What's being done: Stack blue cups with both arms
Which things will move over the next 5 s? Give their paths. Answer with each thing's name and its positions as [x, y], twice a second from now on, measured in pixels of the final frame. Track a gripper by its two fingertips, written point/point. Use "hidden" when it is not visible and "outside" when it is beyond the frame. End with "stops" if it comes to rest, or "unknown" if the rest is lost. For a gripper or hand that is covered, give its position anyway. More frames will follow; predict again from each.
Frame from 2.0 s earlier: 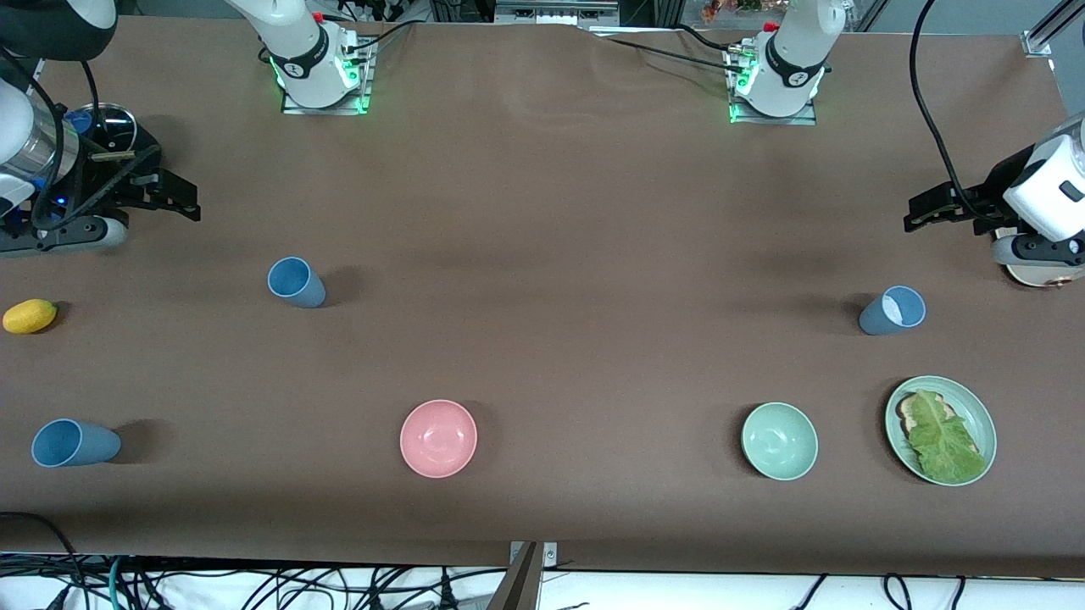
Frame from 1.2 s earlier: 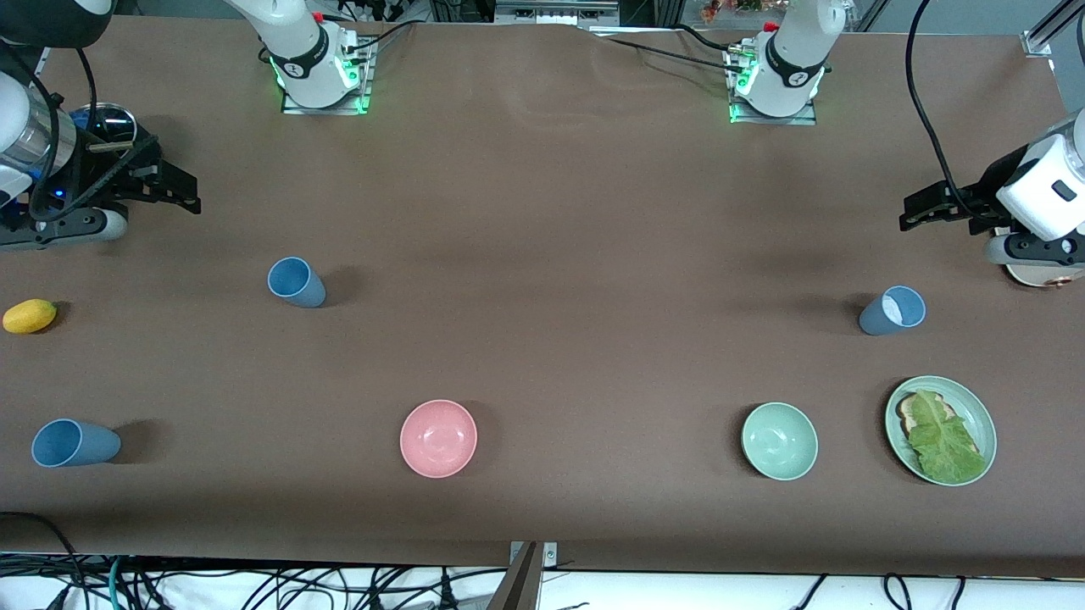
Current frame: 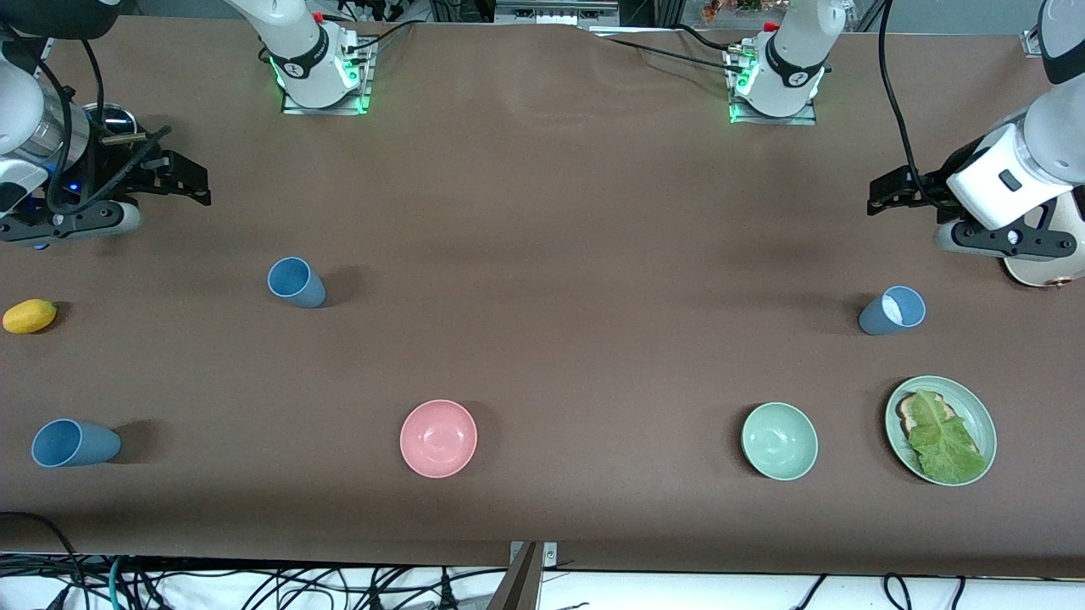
robot's right gripper: [139, 209]/[205, 200] [139, 208]/[206, 199] [140, 208]/[206, 198] [140, 208]/[206, 199] [140, 208]/[206, 199] [147, 210]/[212, 201] [172, 229]/[231, 222] [200, 253]/[252, 248] [224, 275]/[272, 270] [233, 288]/[280, 283] [242, 292]/[284, 288]

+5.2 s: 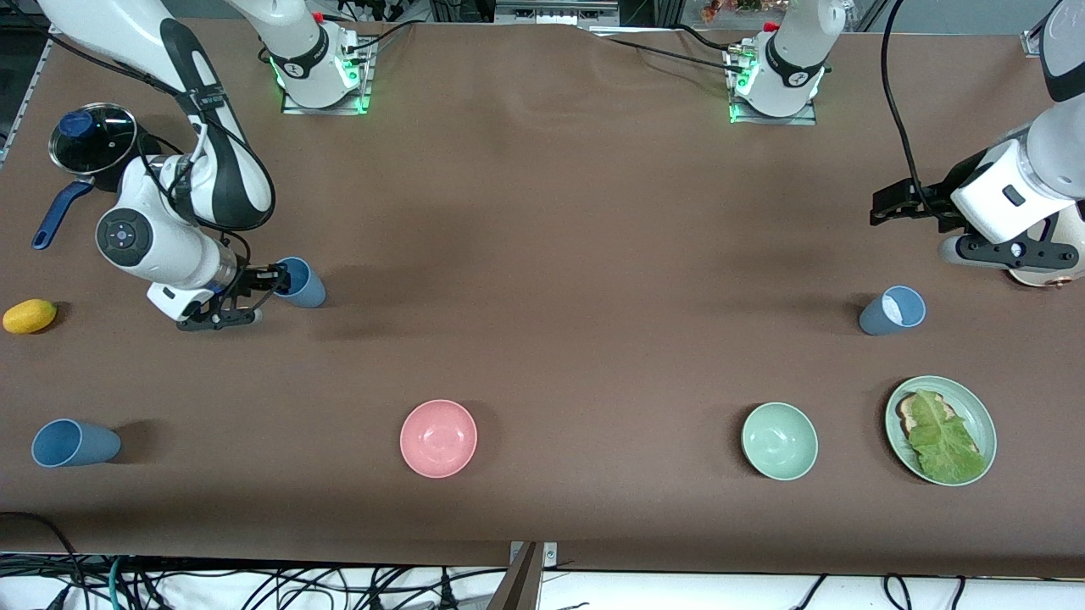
blue cup: [297, 283] [298, 283] [294, 285] [292, 284] [291, 283] [291, 284] [290, 285] [289, 286] [289, 286] [290, 288] [325, 287]
robot's left gripper: [875, 217]/[937, 225] [875, 218]/[937, 225] [881, 222]/[944, 228] [875, 278]/[933, 280] [872, 306]/[922, 306] [858, 300]/[883, 301] [874, 301]/[875, 301] [853, 300]/[853, 300] [715, 273]/[716, 273] [603, 258]/[603, 258] [582, 262]/[599, 264]
robot's right gripper: [246, 292]/[282, 288] [257, 291]/[277, 289] [267, 289]/[272, 288] [270, 287]/[273, 286] [266, 287]/[269, 287] [265, 288]/[267, 287] [265, 288]/[267, 287] [264, 289]/[266, 289] [265, 289]/[267, 289] [263, 293]/[266, 293] [285, 292]/[289, 292]

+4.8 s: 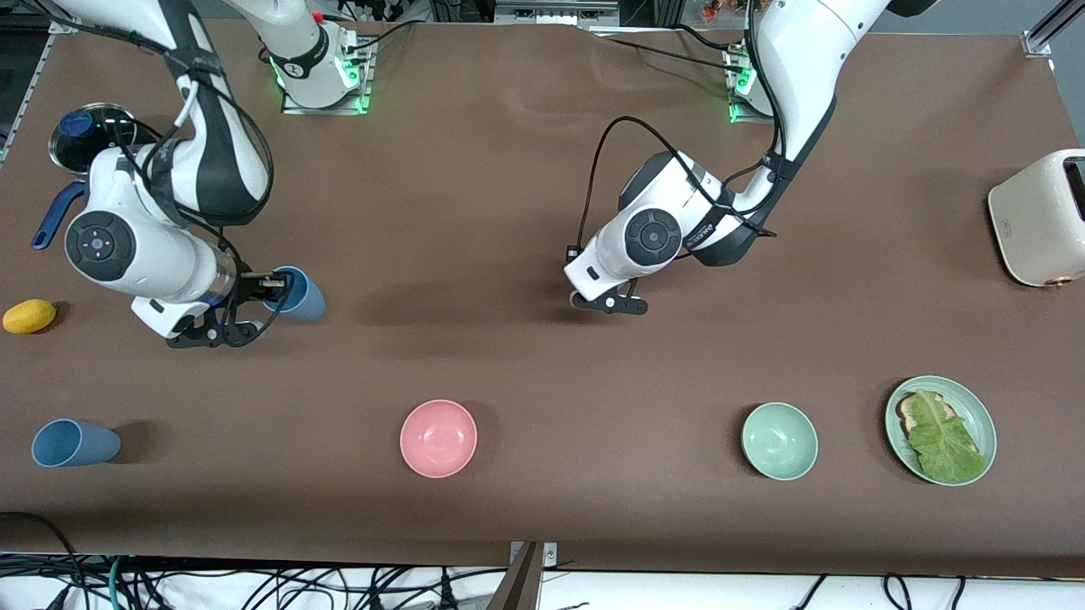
blue cup: [295, 293] [356, 282] [482, 254] [565, 252] [609, 246] [608, 244] [605, 246] [604, 256] stops
robot's left gripper: [591, 260]/[593, 261] [582, 250]/[618, 256] [708, 266]/[765, 265] [805, 260]/[865, 265] [887, 257]/[952, 267] [892, 247]/[957, 255] stops
robot's right gripper: [269, 297]/[272, 297] [324, 283]/[328, 283] [456, 254]/[459, 254] [576, 238]/[579, 239] [584, 239]/[587, 240] [584, 237]/[587, 237] [579, 241]/[582, 241] [582, 242]/[586, 243] [567, 246]/[598, 253] [498, 277]/[550, 285] [351, 287]/[411, 286]

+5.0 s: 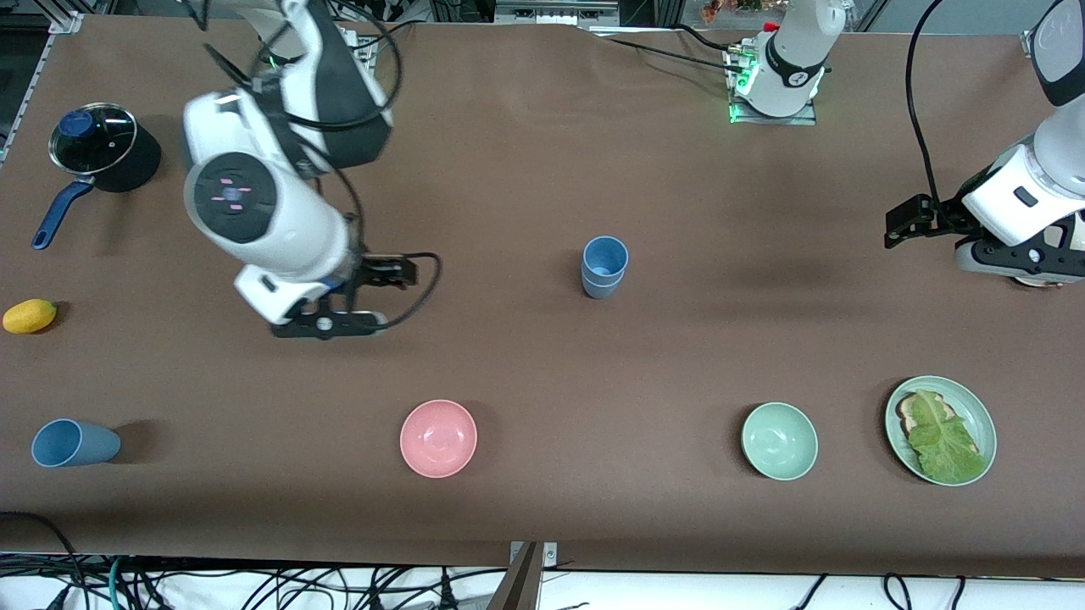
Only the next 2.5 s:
robot's right gripper: [340, 285]/[400, 284] [190, 249]/[253, 244] [107, 187]/[179, 180] [95, 188]/[168, 182] [84, 188]/[157, 184] [86, 188]/[159, 183]

